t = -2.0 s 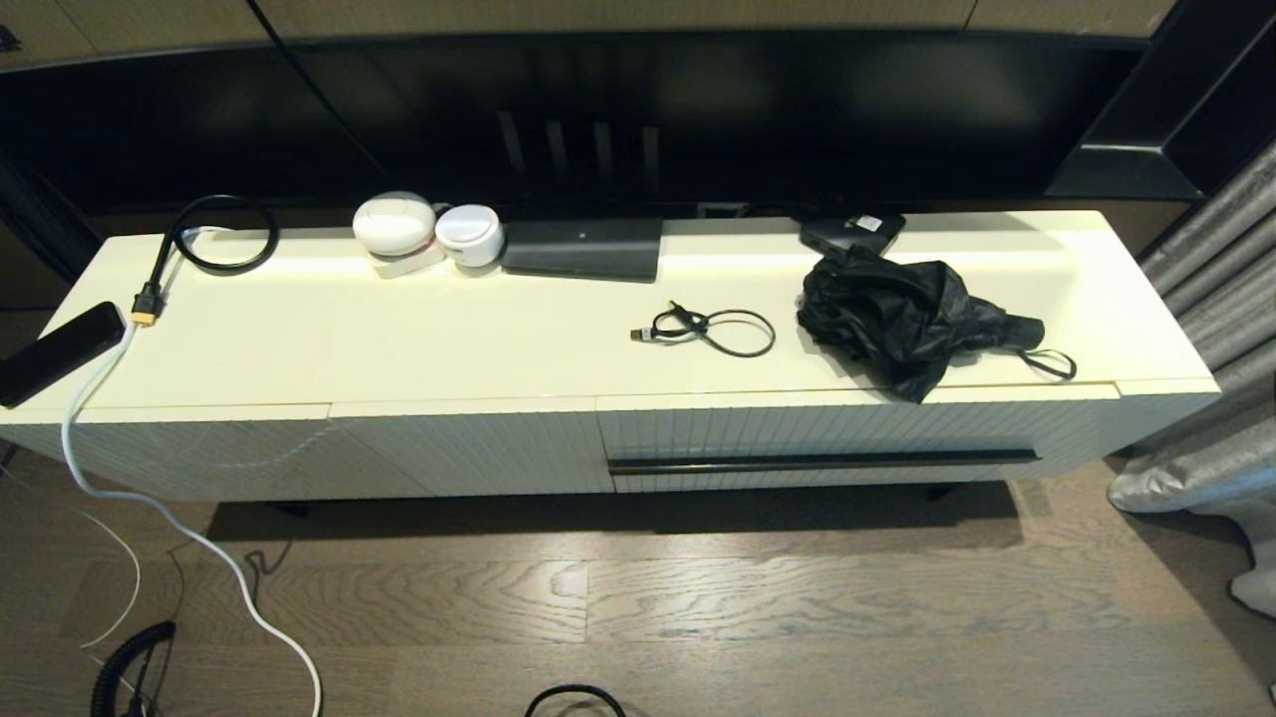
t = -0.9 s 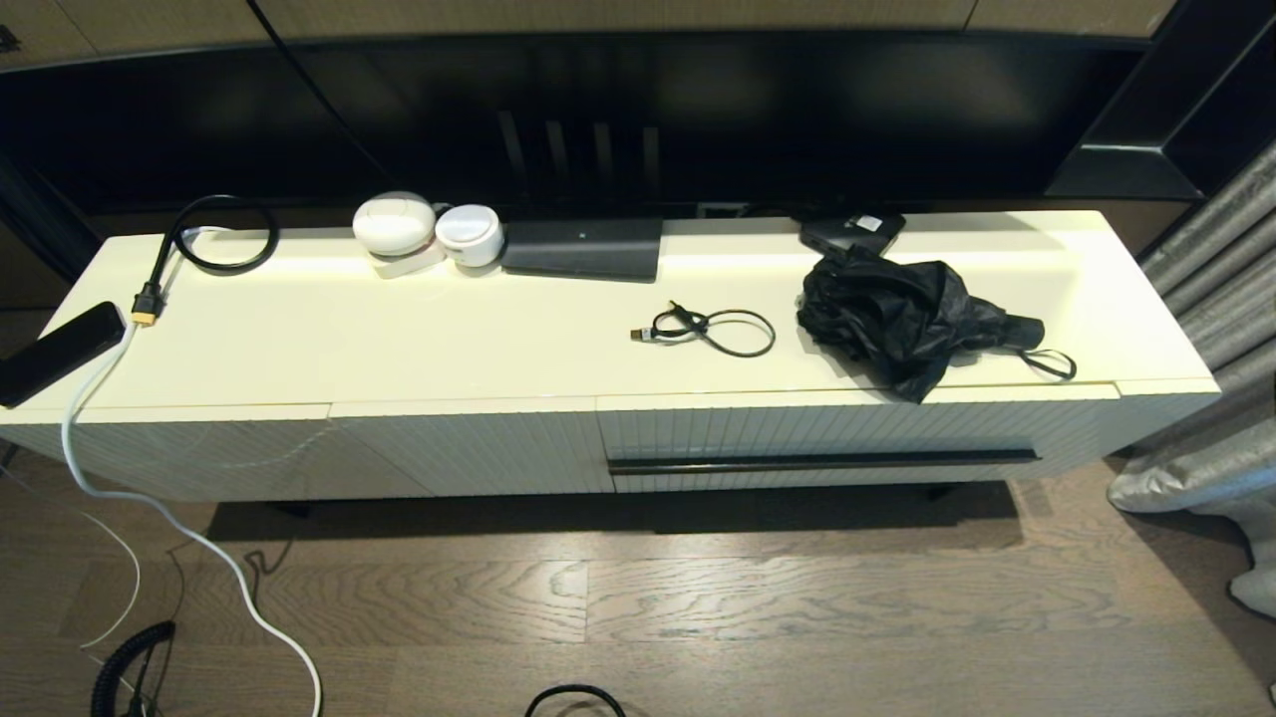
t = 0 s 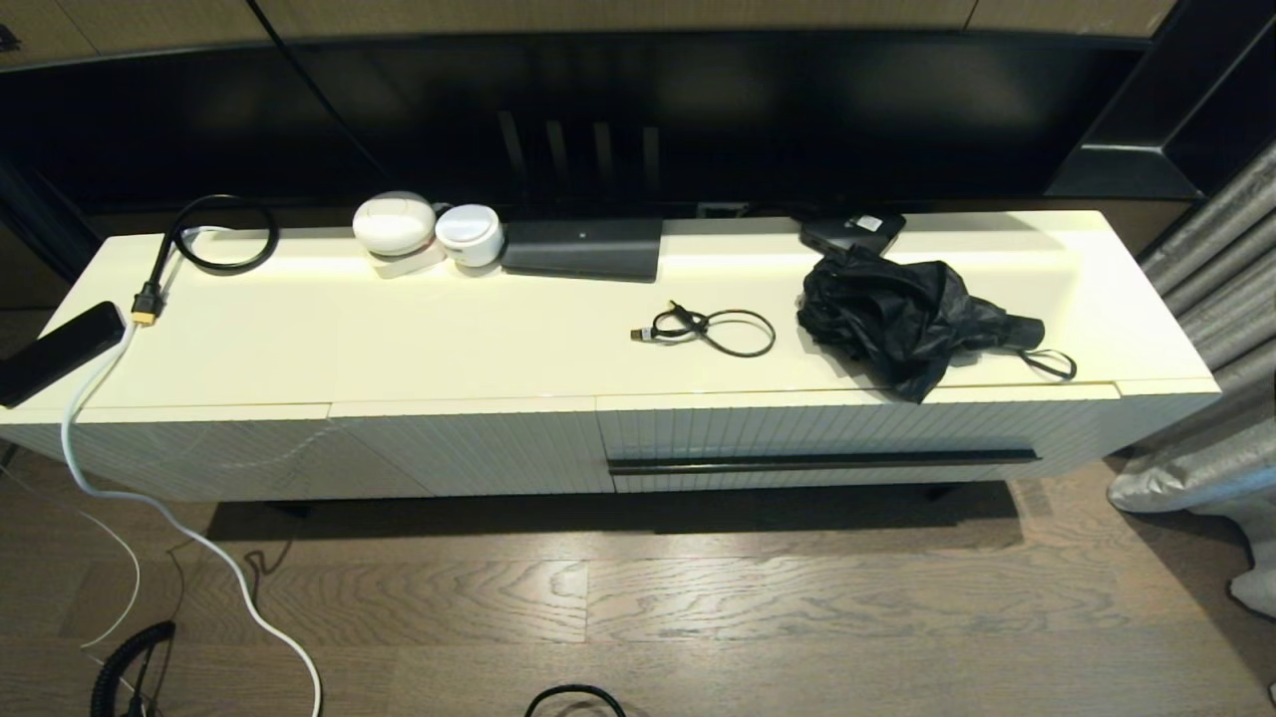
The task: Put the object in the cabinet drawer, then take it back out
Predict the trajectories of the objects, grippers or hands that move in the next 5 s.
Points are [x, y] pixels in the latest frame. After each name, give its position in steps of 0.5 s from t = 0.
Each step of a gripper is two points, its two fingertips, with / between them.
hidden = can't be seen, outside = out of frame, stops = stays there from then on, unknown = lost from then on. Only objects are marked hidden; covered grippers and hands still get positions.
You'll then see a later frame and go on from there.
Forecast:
robot's right gripper: outside outside [1147, 468]/[1148, 464] [1021, 565]/[1020, 562] [915, 537]/[915, 534] [900, 548]/[899, 545] [895, 577]/[884, 519] [894, 595]/[879, 511] [884, 580]/[873, 493] [872, 565]/[863, 480] [862, 542]/[857, 462]

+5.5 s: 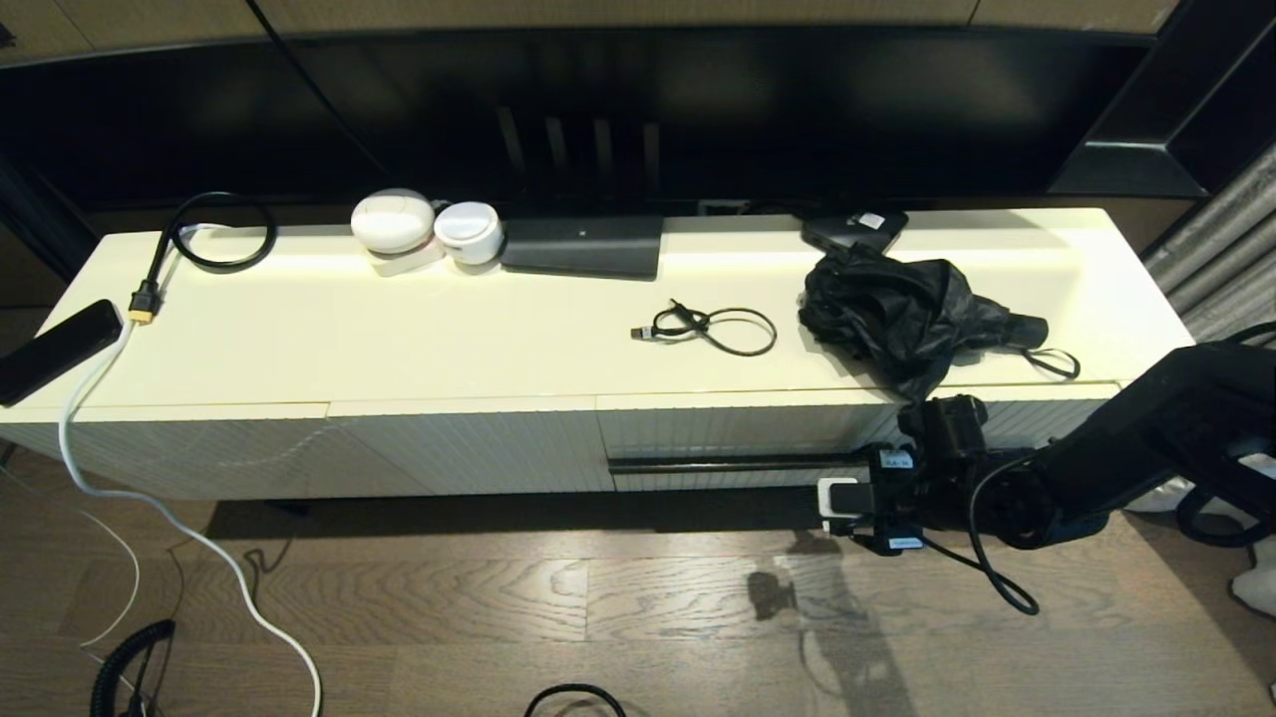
cream cabinet drawer: [845, 436] [845, 436] [845, 436] [845, 436] [847, 441] [852, 451] [858, 463] stops
robot's right gripper: [853, 531]/[850, 454] [849, 524]/[847, 448] [852, 531]/[851, 455] [858, 547]/[854, 469] [868, 574]/[862, 492] [878, 602]/[869, 517] [896, 635]/[885, 545] [910, 629]/[902, 531] [969, 602]/[966, 525] [1073, 555]/[1072, 552] [1002, 471]/[1002, 468]

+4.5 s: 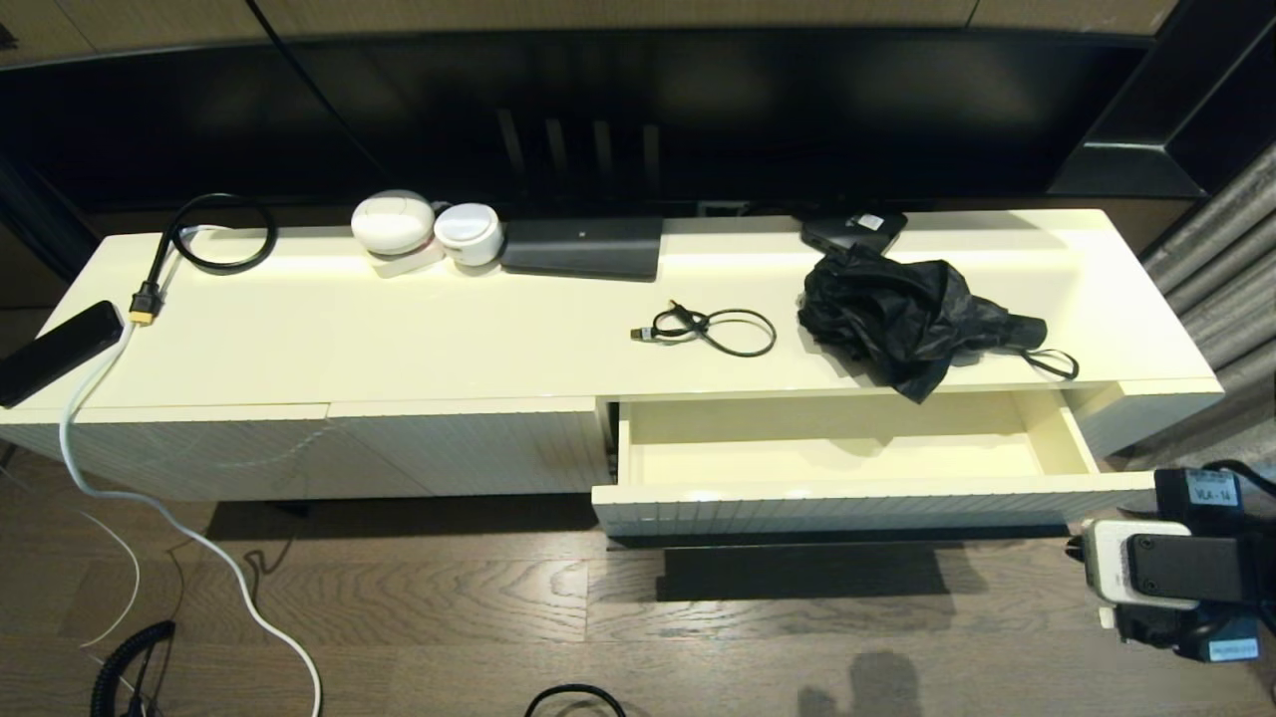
cream cabinet drawer: [859, 466] [859, 466] [859, 466] [859, 466] [859, 466] [860, 468] [861, 472] [866, 491] [871, 506] [873, 514] [874, 517]
robot's right gripper: [1073, 547]/[1073, 544] [995, 467]/[994, 464] [918, 431]/[918, 429] [906, 436]/[906, 434] [918, 456]/[917, 454] [915, 479]/[914, 477] [925, 506]/[924, 504] [943, 541]/[942, 539] [957, 571]/[956, 568] [963, 585]/[962, 583] [974, 602]/[973, 599]

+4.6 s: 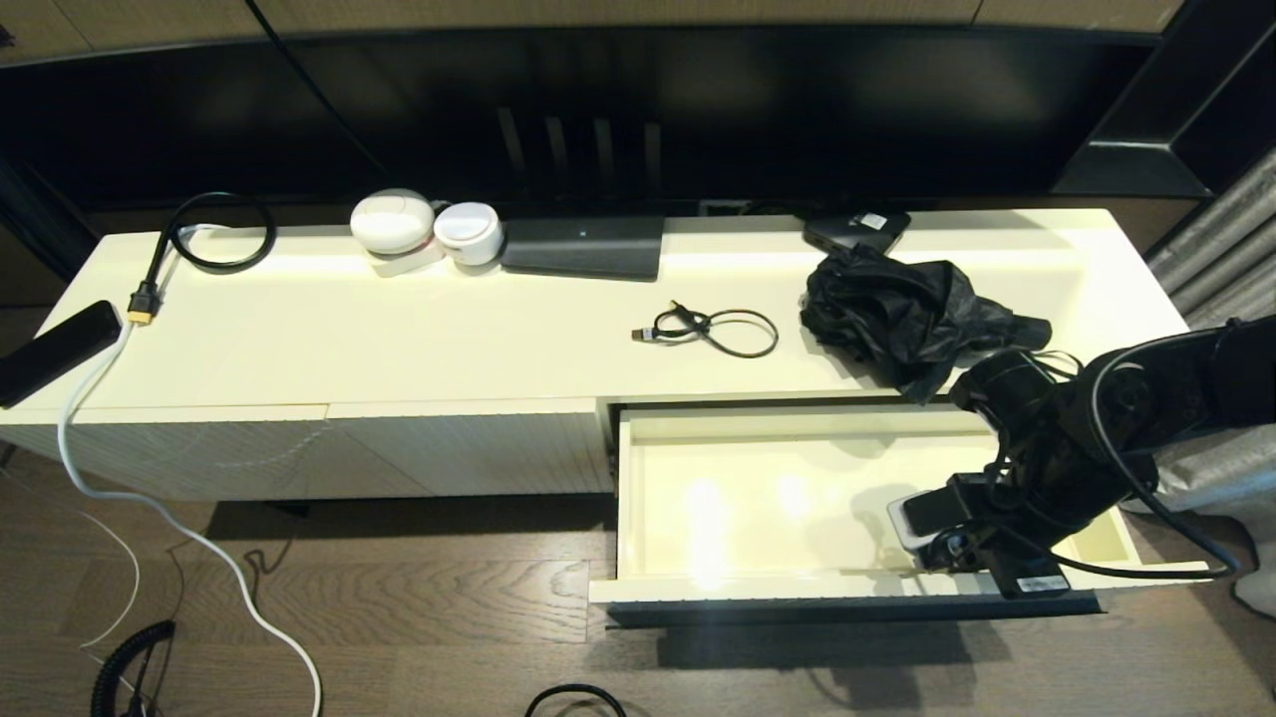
robot's right gripper: [966, 592]/[965, 590] [972, 598]/[971, 595] [985, 505]/[984, 502] [1039, 383]/[1039, 371] [1008, 375]/[1023, 295] [943, 361]/[960, 270] [927, 366]/[936, 275] [927, 344]/[934, 254] [916, 359]/[921, 276] [913, 353]/[918, 291] [921, 346]/[923, 308]

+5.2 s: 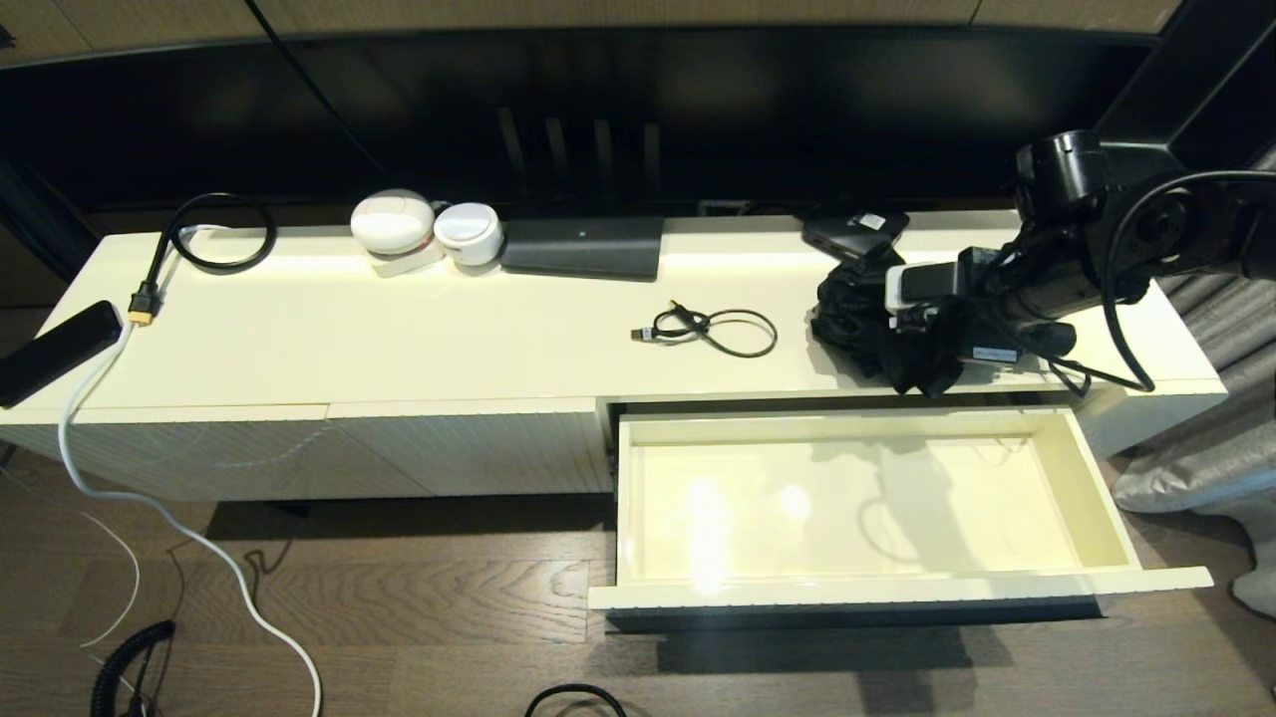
black folded umbrella: [923, 325] [915, 372] [906, 420] [891, 461] [870, 478] [865, 500] stops
robot's right gripper: [932, 341]/[935, 303] [969, 366]/[974, 322] [953, 455]/[958, 409] [903, 487]/[908, 446] [881, 500]/[883, 462] [879, 523]/[881, 467] [895, 507]/[901, 426] [973, 480]/[986, 371] [997, 428]/[1045, 315] [929, 399]/[1011, 324] [825, 361]/[914, 326]

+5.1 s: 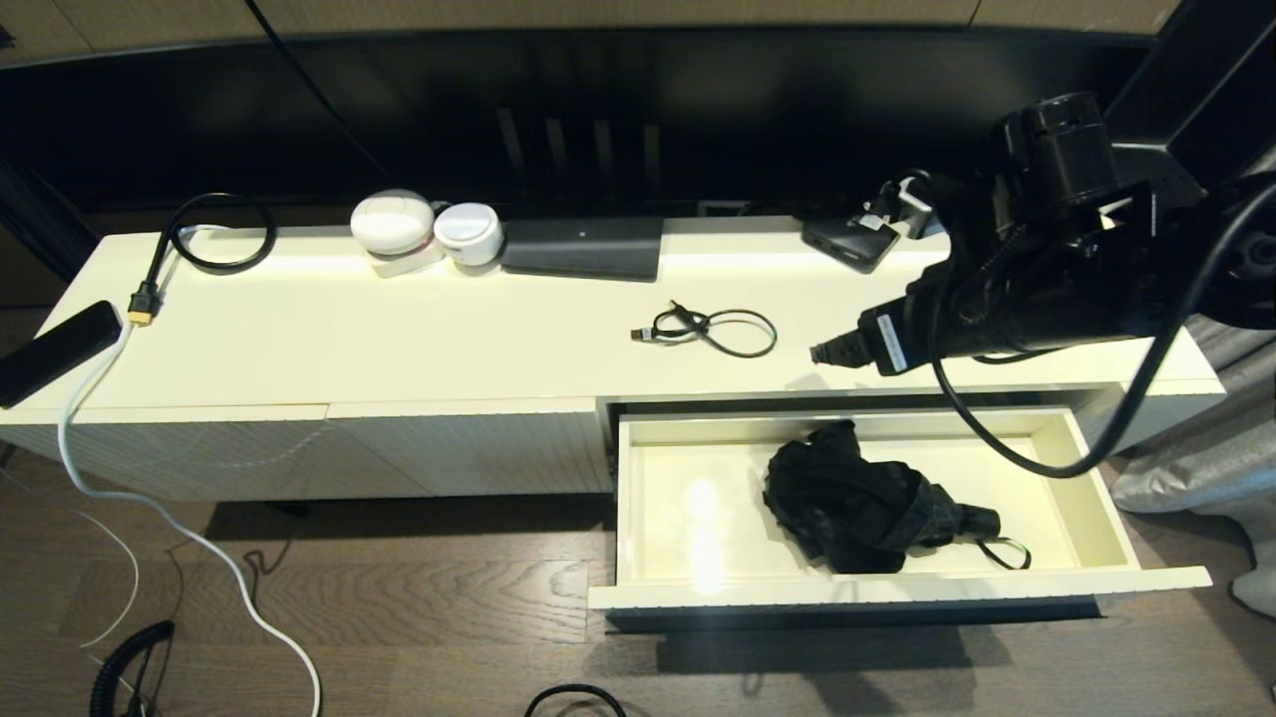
robot's right gripper: [813, 349]/[902, 318] [755, 319]/[841, 303] [719, 333]/[802, 329] [713, 348]/[793, 343] [700, 352]/[780, 340] [707, 362]/[780, 317] [718, 344]/[791, 305] [715, 340]/[789, 307] [728, 332]/[769, 314] [745, 322]/[747, 321] [758, 306]/[760, 305]

